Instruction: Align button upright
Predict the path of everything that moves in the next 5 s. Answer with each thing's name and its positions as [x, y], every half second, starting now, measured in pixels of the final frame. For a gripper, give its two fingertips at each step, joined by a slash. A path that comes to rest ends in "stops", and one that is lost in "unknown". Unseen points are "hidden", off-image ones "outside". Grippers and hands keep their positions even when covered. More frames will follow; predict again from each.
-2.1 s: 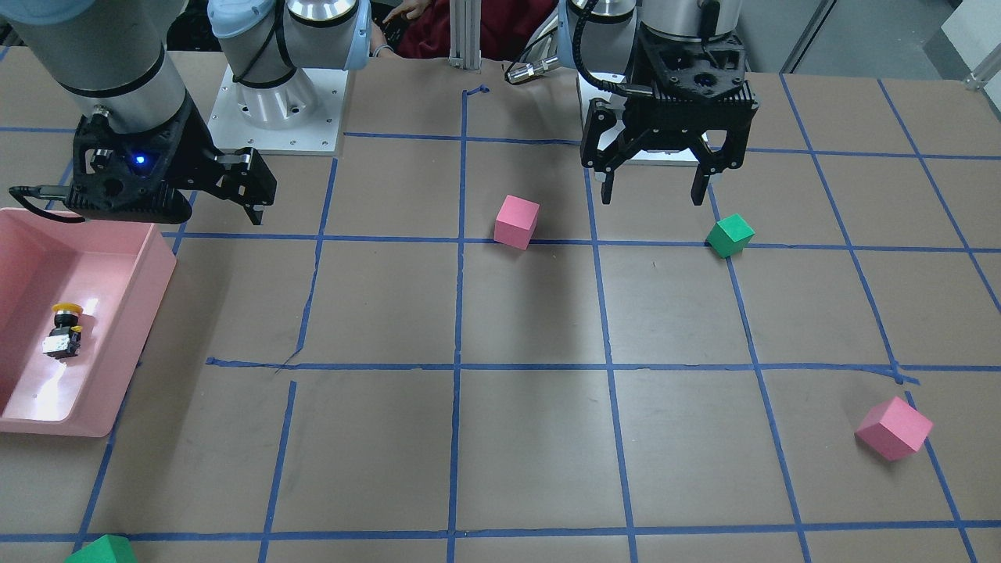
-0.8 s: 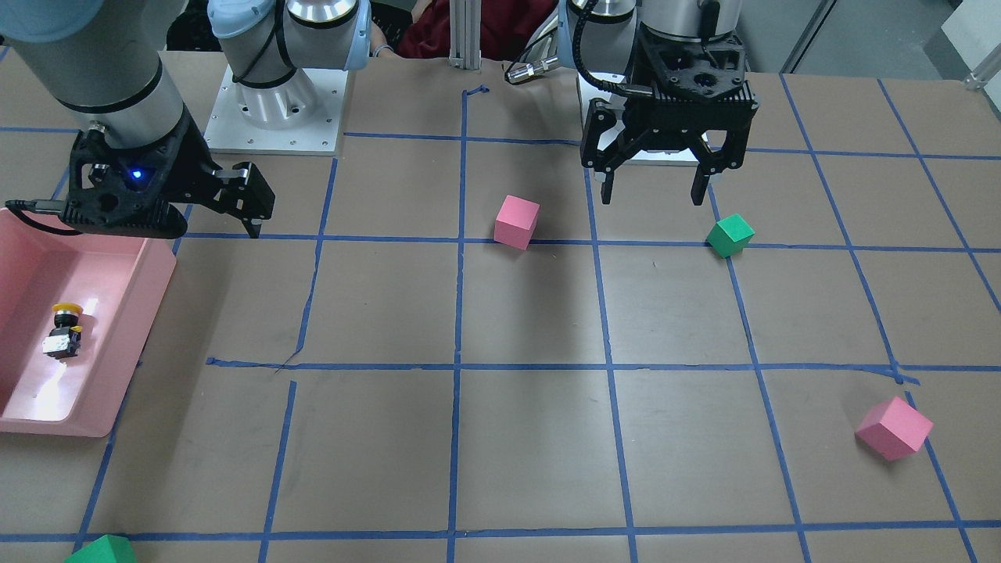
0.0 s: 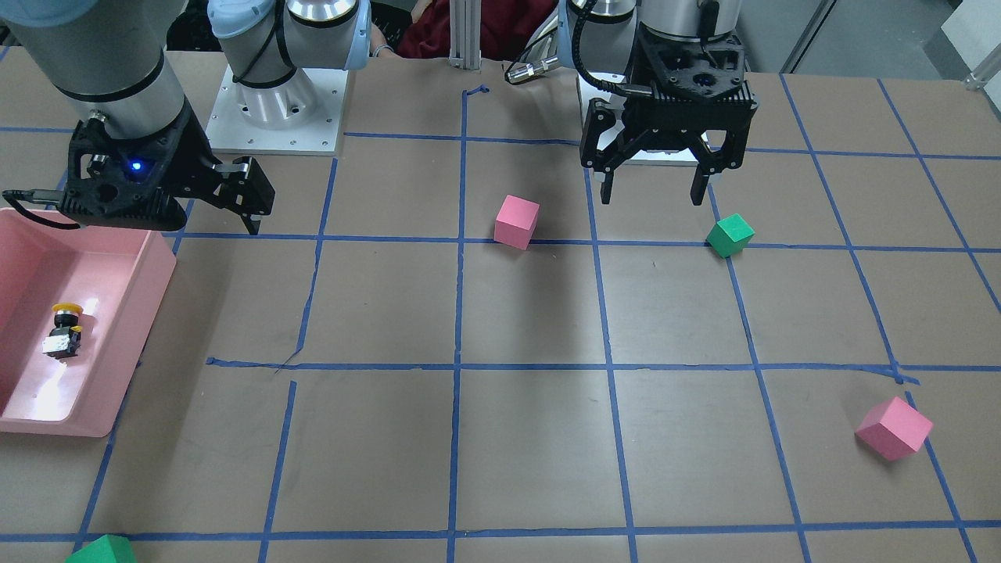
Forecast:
yellow-capped push button: [64, 332] [64, 332] [64, 332] [64, 332] [64, 332] [64, 332] [64, 332] [64, 332] [64, 331] [63, 327] [86, 330]
robot's left gripper: [691, 201]/[608, 201] [691, 201]/[609, 201] [682, 202]/[601, 201] [671, 190]/[592, 188] [682, 185]/[601, 183] [695, 186]/[613, 185] [702, 200]/[621, 200] [698, 200]/[617, 199] [703, 200]/[620, 199] [707, 209]/[625, 210] [681, 221]/[602, 218]
robot's right gripper: [246, 231]/[161, 225] [219, 232]/[131, 223] [127, 241]/[38, 230] [57, 279]/outside [47, 307]/outside [60, 325]/[0, 309] [68, 334]/[9, 319] [75, 335]/[17, 320] [75, 336]/[27, 324] [62, 332]/[38, 326] [31, 315]/[5, 308]

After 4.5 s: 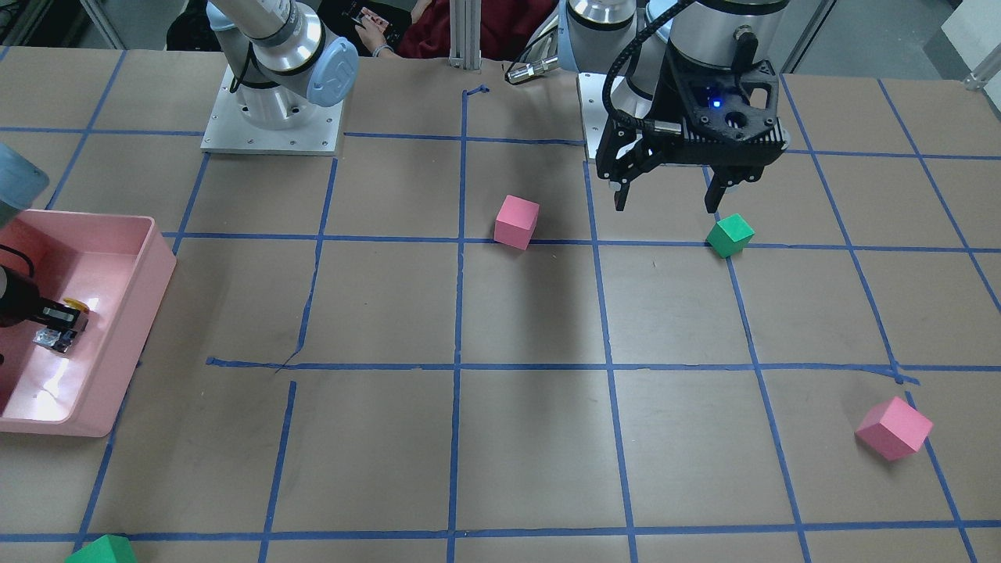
yellow-capped push button: [63, 327] [87, 331] [112, 334] [137, 338] [299, 395] hidden hidden hidden hidden hidden hidden
robot's left gripper: [707, 209]/[625, 211] [680, 222]/[601, 218] [685, 221]/[606, 219] [686, 217]/[607, 215] [701, 216]/[622, 216] [704, 215]/[627, 215] [701, 209]/[625, 209] [701, 207]/[625, 208] [706, 201]/[630, 203] [710, 202]/[634, 204] [687, 225]/[614, 227]
robot's right gripper: [61, 332]/[37, 325] [29, 314]/[3, 307] [12, 301]/outside [157, 332]/[124, 327] [316, 381]/[285, 377] [419, 408]/[391, 405] [472, 413]/[446, 413] [482, 401]/[458, 403] [482, 398]/[457, 400] [498, 396]/[440, 402] [432, 388]/[363, 392]

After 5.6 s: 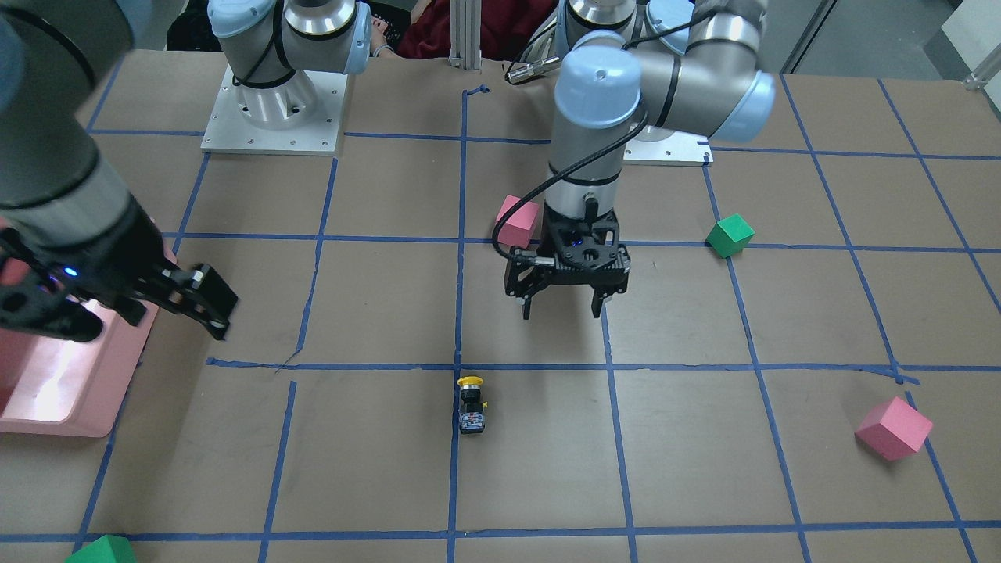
yellow-capped push button: [471, 405] [471, 405] [471, 405] [471, 405] [472, 407] [475, 408] [468, 385] [460, 363] [456, 350] [458, 358] [460, 363]
robot's left gripper: [593, 311]/[529, 314] [540, 354]/[480, 362] [510, 381]/[452, 388] [497, 387]/[444, 391] [478, 398]/[452, 399] [488, 397]/[460, 398] [482, 347]/[456, 354] [454, 329]/[434, 344] [467, 338]/[447, 353] [464, 343]/[443, 357] [499, 349]/[456, 377]
robot's right gripper: [222, 338]/[141, 327] [169, 265]/[83, 252] [184, 253]/[102, 239] [199, 242]/[115, 230] [234, 239]/[148, 231] [237, 239]/[151, 231] [232, 240]/[145, 232] [239, 215]/[152, 207] [266, 197]/[183, 193] [266, 210]/[183, 206] [266, 212]/[183, 208]

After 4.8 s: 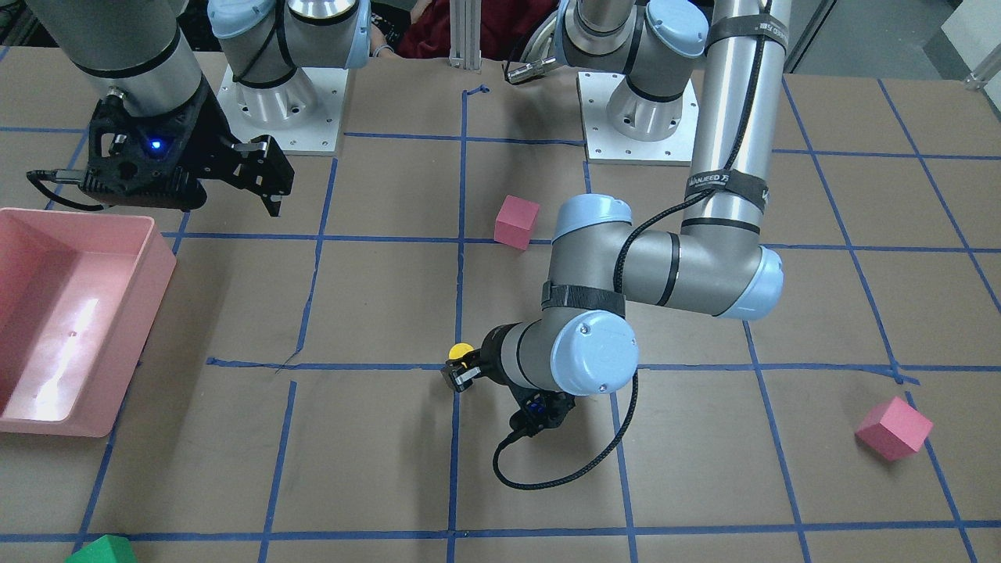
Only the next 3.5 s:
robot's left gripper: [476, 349]/[451, 365] [523, 332]/[470, 361] [593, 263]/[527, 266] [652, 228]/[576, 221] [671, 227]/[590, 218] [674, 221]/[592, 212] [671, 217]/[590, 214] [671, 212]/[591, 211]

